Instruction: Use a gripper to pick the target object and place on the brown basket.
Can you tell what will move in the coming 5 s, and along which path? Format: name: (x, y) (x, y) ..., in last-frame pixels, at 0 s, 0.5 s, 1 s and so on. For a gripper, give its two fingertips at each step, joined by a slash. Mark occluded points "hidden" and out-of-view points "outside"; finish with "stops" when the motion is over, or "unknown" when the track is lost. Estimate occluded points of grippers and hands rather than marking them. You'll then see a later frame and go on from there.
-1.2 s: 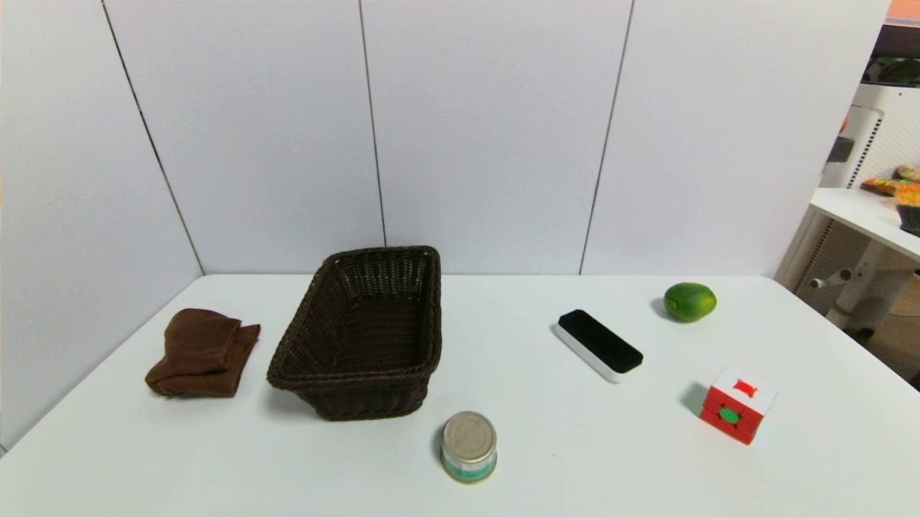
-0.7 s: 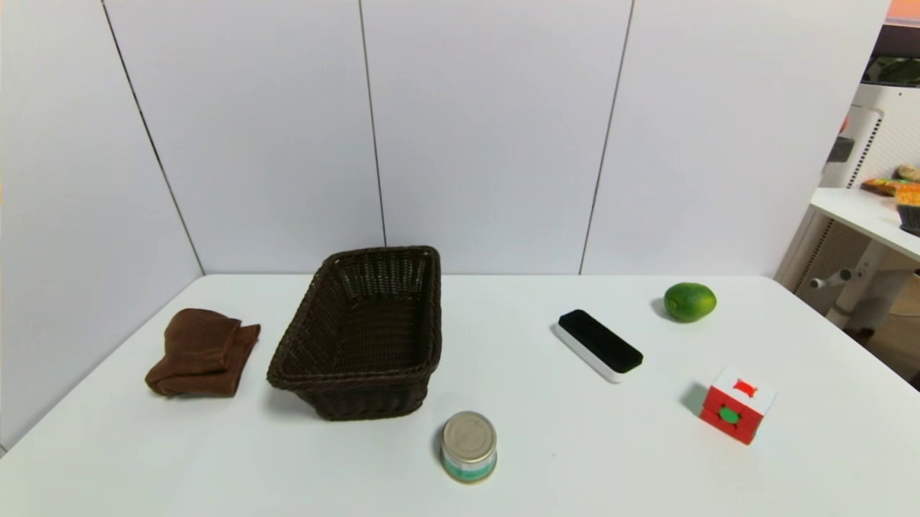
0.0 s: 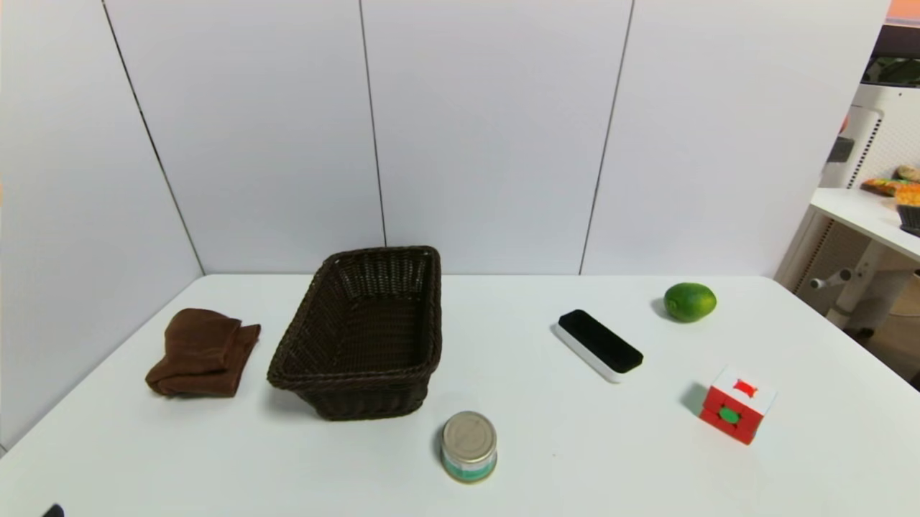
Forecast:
brown cloth: (203, 355) (203, 355) (203, 355) (203, 355) (205, 354) (214, 350) (259, 318) (304, 287) (344, 263) (355, 286) (366, 309)
black gripper: (57, 504)/(63, 511) (126, 273)/(129, 280) (150, 285)/(184, 284) (163, 353)/(234, 342) (183, 356)/(235, 345) (214, 343)/(227, 341) (260, 313)/(273, 312) (307, 284)/(319, 283) (335, 266)/(351, 266) (248, 322)/(289, 334) (161, 379)/(228, 401)

